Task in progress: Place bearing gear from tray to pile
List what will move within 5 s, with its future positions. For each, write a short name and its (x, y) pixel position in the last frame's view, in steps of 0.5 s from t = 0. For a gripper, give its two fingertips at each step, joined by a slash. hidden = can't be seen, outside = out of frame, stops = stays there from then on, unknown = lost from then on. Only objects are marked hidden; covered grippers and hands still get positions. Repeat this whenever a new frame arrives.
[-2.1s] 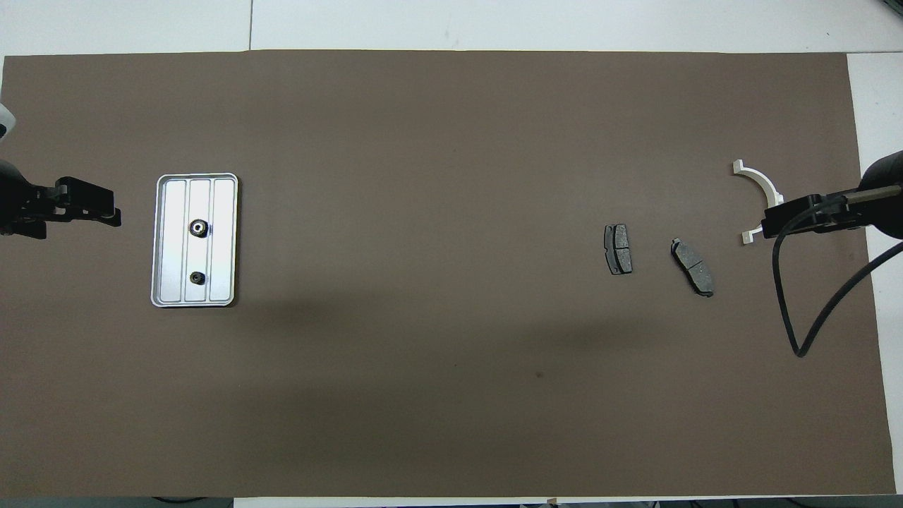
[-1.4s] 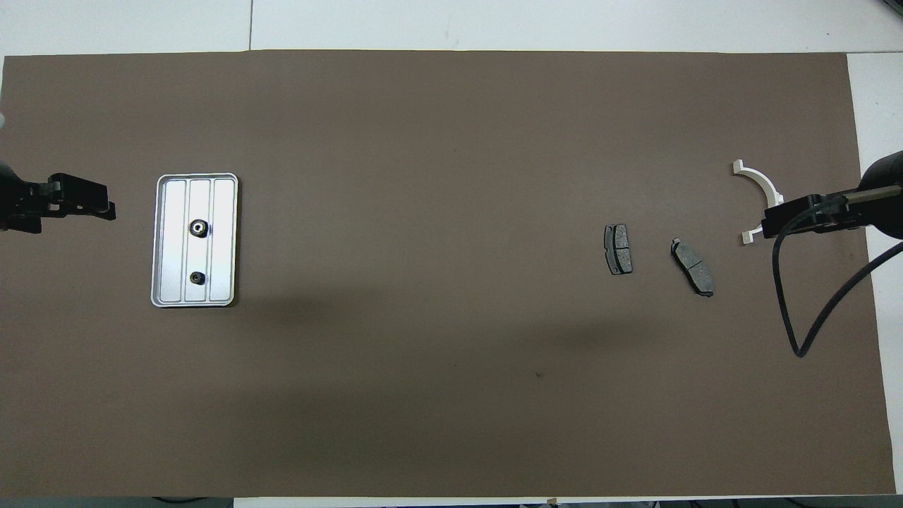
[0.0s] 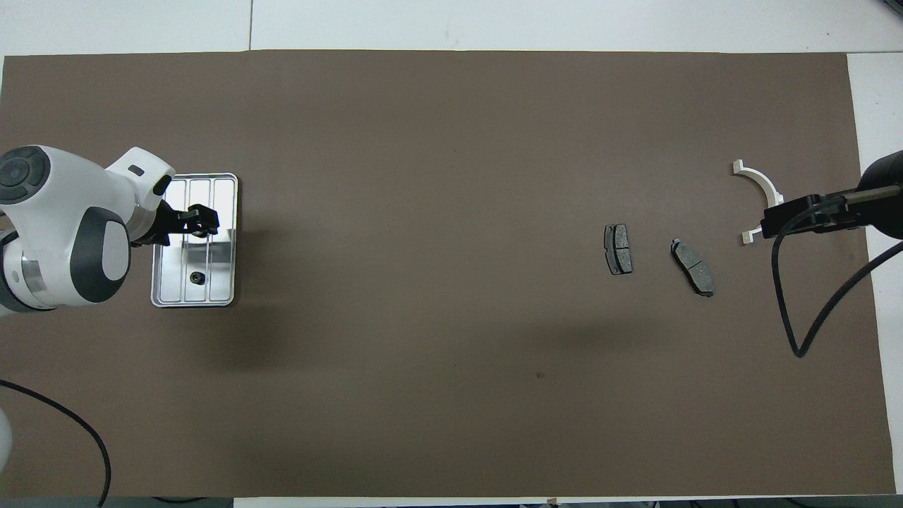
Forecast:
larger black bearing gear with silver centre: (199, 227) (199, 227) (199, 227) (199, 227) (217, 216) (297, 196) hidden hidden (412, 238) stops
robot's left gripper: (209, 226)/(165, 237) (211, 223)/(172, 233) (211, 222)/(176, 232) (205, 223)/(186, 228) (228, 195)/(210, 204) (367, 199)/(351, 211) (409, 220)/(394, 231) (418, 231)/(402, 243) (351, 209)/(306, 236) (220, 255)/(168, 267) (193, 260)/(142, 270)
robot's right gripper: (847, 220)/(768, 228) (846, 220)/(768, 228) (831, 220)/(753, 230) (825, 220)/(747, 231) (817, 220)/(740, 233) (820, 220)/(742, 232) (820, 220)/(742, 232) (820, 220)/(742, 232) (816, 221)/(739, 232) (673, 233)/(598, 229) (527, 249)/(467, 230)

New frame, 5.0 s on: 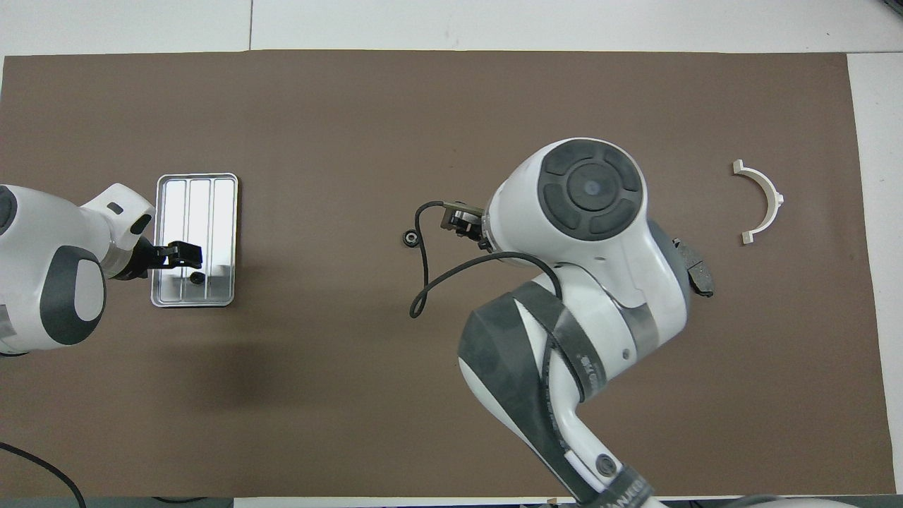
smaller black bearing gear: (198, 278) (198, 278) (198, 278) (198, 278) (198, 278) (198, 278) (196, 276) (188, 261) (190, 253) (196, 249) (255, 237)
robot's left gripper: (194, 260)/(143, 270) (209, 261)/(170, 271) (208, 272)/(178, 280) (208, 272)/(178, 280) (209, 272)/(178, 280) (207, 273)/(182, 280) (202, 275)/(190, 278) (187, 256)/(175, 260) (196, 255)/(183, 260) (202, 249)/(189, 255) (229, 235)/(217, 242)
robot's right gripper: (524, 250)/(465, 230) (461, 242)/(410, 222) (441, 242)/(395, 226) (434, 255)/(390, 242) (436, 239)/(392, 225) (429, 241)/(393, 228) (423, 242)/(392, 230) (423, 235)/(401, 226) (420, 234)/(404, 227) (424, 232)/(409, 225) (470, 202)/(451, 197)

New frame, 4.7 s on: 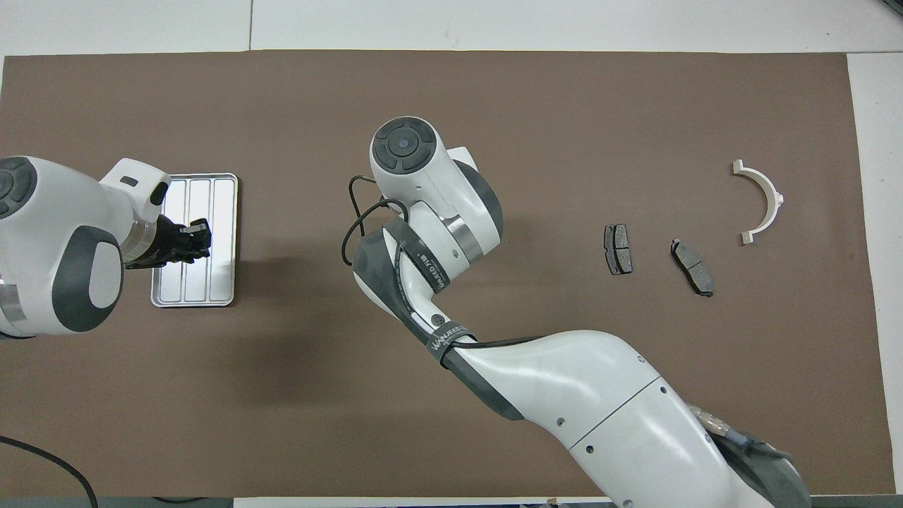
smaller black bearing gear: (199, 247) (287, 231) hidden hidden hidden hidden (402, 233) (402, 233) hidden hidden hidden
robot's left gripper: (201, 249)/(189, 254) (273, 227)/(261, 234) (388, 221)/(378, 228) (403, 219)/(393, 227) (407, 228)/(397, 235) (405, 215)/(377, 235) (220, 190)/(164, 225) (119, 231)/(50, 261) (123, 227)/(55, 255) (125, 226)/(57, 253) (118, 239)/(45, 259)
robot's right gripper: (434, 226)/(418, 220) (519, 179)/(499, 176) (655, 135)/(635, 140) (675, 151)/(659, 157) (675, 154)/(659, 161) (678, 154)/(651, 164) (617, 171)/(566, 171) (498, 216)/(449, 199) (448, 229)/(402, 208) (427, 247)/(384, 227) (427, 241)/(387, 223)

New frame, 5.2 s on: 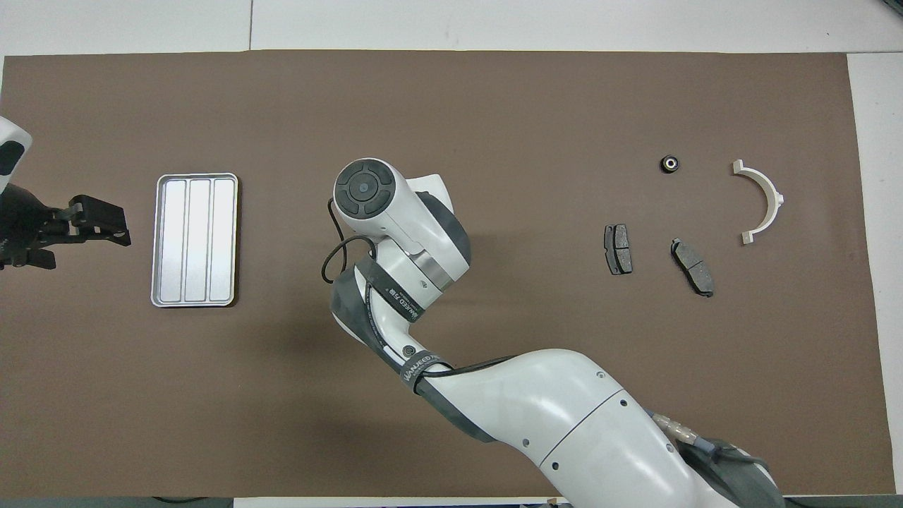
robot's right gripper: (422, 237)/(386, 221) (414, 231)/(391, 221) (409, 227)/(399, 222) (432, 219)/(422, 215) (549, 147)/(537, 147) (600, 138)/(589, 140) (602, 141)/(588, 144) (629, 134)/(582, 144) (685, 140)/(629, 150) (755, 154)/(686, 165) (831, 167)/(755, 183)

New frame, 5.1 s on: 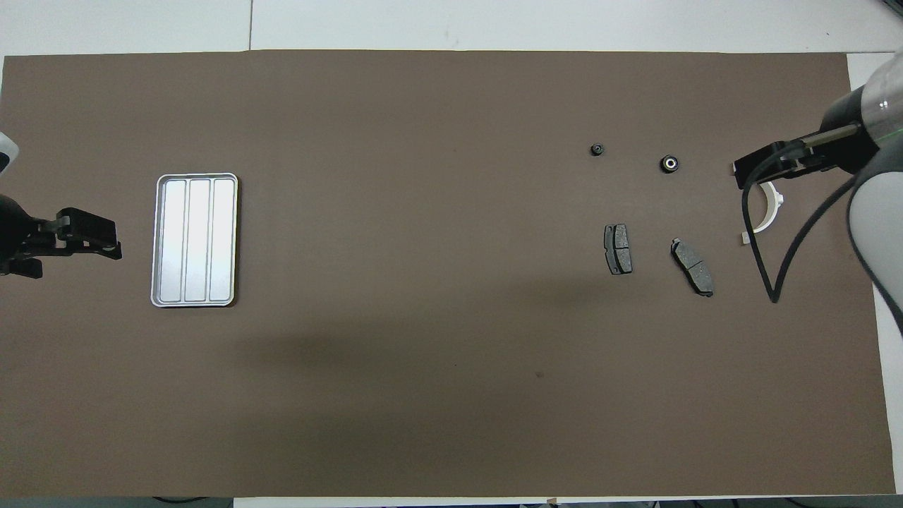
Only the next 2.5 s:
robot's right gripper: (839, 173)/(762, 189) (856, 215)/(779, 230) (842, 206)/(765, 212) stops

